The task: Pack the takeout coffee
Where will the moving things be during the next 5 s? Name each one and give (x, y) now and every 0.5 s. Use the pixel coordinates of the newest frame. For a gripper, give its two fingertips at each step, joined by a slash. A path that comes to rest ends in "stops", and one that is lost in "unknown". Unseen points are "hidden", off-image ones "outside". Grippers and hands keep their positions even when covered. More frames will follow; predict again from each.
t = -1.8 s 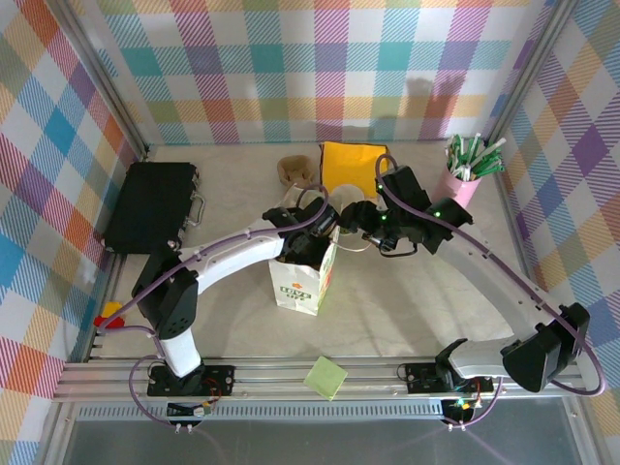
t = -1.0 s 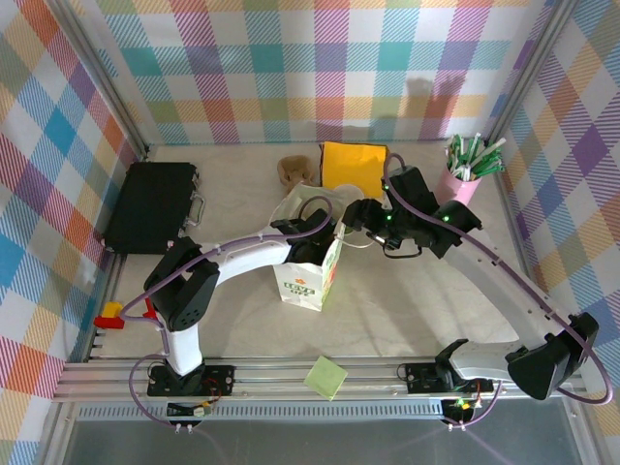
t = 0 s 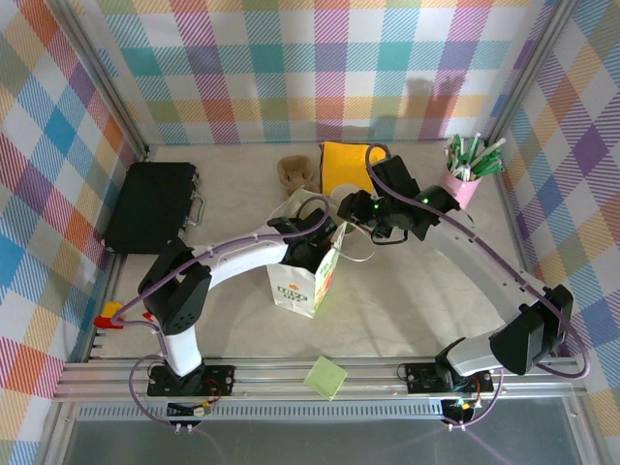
white paper bag: (306, 253) (307, 253) (308, 254) (313, 256) (322, 258) (329, 272) (329, 271) (332, 267) (340, 268) stops
brown pulp cup carrier: hidden hidden (309, 256) (317, 258) (329, 261) (336, 264) (339, 268) (338, 271) (337, 276) stops
robot's left gripper: (312, 270)/(312, 270) (317, 256)/(317, 256) (317, 246)/(317, 246) (315, 235)/(315, 235) (288, 206)/(288, 206) (270, 206)/(270, 206) (268, 210)/(268, 210) (265, 215)/(265, 215) (266, 215)/(266, 215) (261, 222)/(275, 220) (266, 227)/(283, 226)
robot's right gripper: (343, 214)/(359, 223) (349, 215)/(358, 221) (353, 219)/(360, 223) (357, 218)/(360, 219) (356, 213)/(357, 213) (356, 229)/(356, 229) (354, 235)/(354, 235) (349, 228)/(350, 228) (353, 211)/(370, 213) (417, 197)/(448, 205) (456, 208)/(486, 223)

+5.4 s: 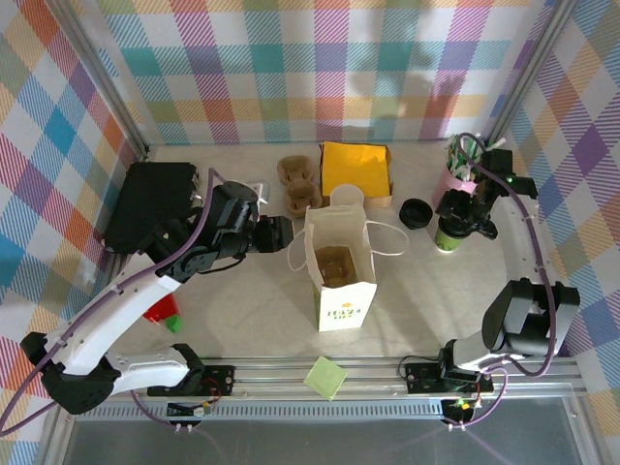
green coffee cup with black lid: (451, 232) (451, 232) (451, 232) (452, 233) (450, 234) (440, 238) (422, 243) stops
robot's right gripper: (446, 213)/(478, 228) (445, 217)/(476, 228) (445, 220)/(473, 229) (445, 218)/(473, 227) (444, 218)/(471, 226) (431, 223)/(455, 228) (413, 230)/(441, 234) stops

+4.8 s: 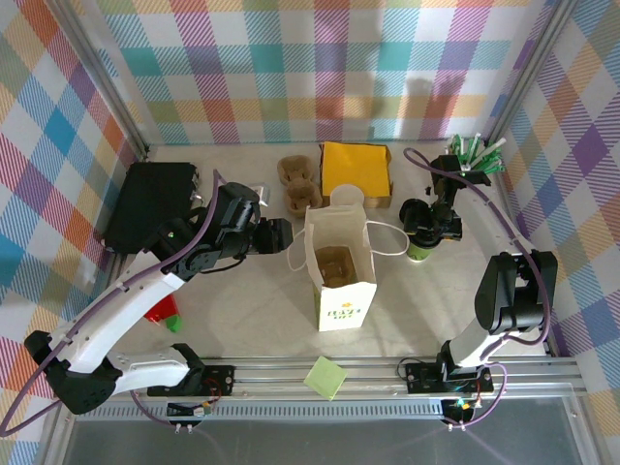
green coffee cup with black lid: (422, 243) (422, 243) (422, 242) (422, 244) (422, 237) (413, 216) (384, 209) (353, 232) (340, 257) (342, 264) (348, 265)
robot's left gripper: (269, 232)/(288, 231) (269, 232)/(288, 231) (269, 232)/(288, 231) (269, 232)/(288, 231) (268, 233)/(287, 232) (267, 242)/(283, 241) (267, 253)/(283, 252) (272, 261)/(285, 260) (286, 294)/(296, 295) (314, 298)/(323, 300) (316, 296)/(325, 298)
robot's right gripper: (412, 232)/(441, 237) (412, 231)/(441, 235) (412, 232)/(438, 235) (413, 232)/(437, 234) (413, 225)/(438, 226) (410, 205)/(438, 206) (385, 195)/(414, 195) (350, 229)/(378, 227) (330, 253)/(358, 249) (330, 256)/(358, 252) (332, 259)/(360, 254)

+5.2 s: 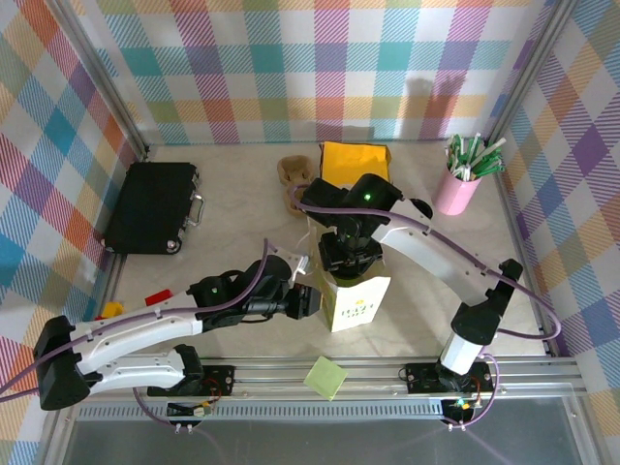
white paper bag: (348, 268) (350, 267) (348, 268) (346, 266) (345, 264) (344, 264) (341, 263) stops
green coffee cup with black lid: (350, 265) (354, 267) (349, 270) (347, 270) (345, 269) (344, 270) (342, 270) (341, 269) (340, 265) (341, 261) (339, 258)
robot's right gripper: (336, 262)/(363, 256) (343, 267)/(369, 260) (340, 270)/(365, 264) (338, 267)/(363, 261) (336, 268)/(360, 262) (331, 269)/(355, 263) (329, 269)/(352, 262) (328, 269)/(351, 261) (328, 267)/(351, 260) (330, 263)/(353, 255) (327, 260)/(350, 251)

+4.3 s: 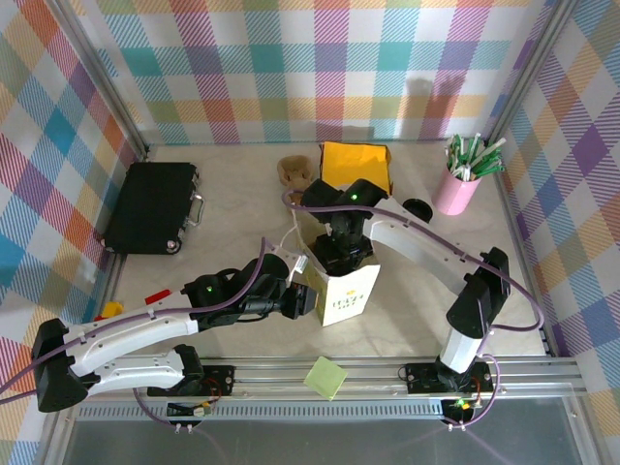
robot's right gripper: (329, 264)/(352, 256) (329, 262)/(353, 254) (325, 255)/(349, 246) (325, 248)/(349, 239) (327, 257)/(350, 248) (326, 265)/(349, 257) (324, 266)/(348, 259) (325, 267)/(348, 260) (327, 263)/(351, 256) (331, 275)/(354, 267) (330, 279)/(353, 271)

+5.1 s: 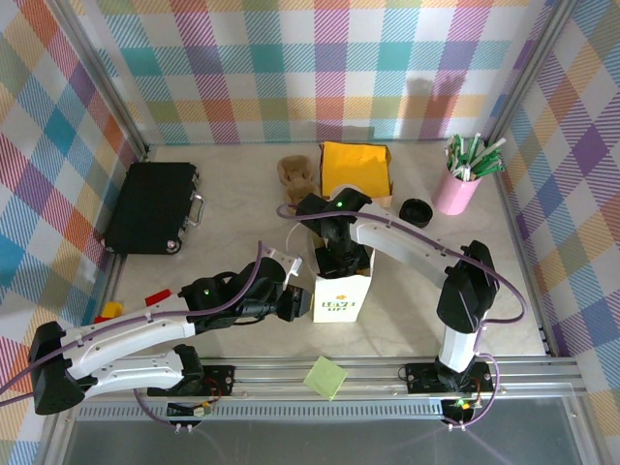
robot's left gripper: (301, 295)/(310, 298) (310, 294)/(319, 297) (317, 300)/(326, 303) (314, 304)/(323, 308) stops

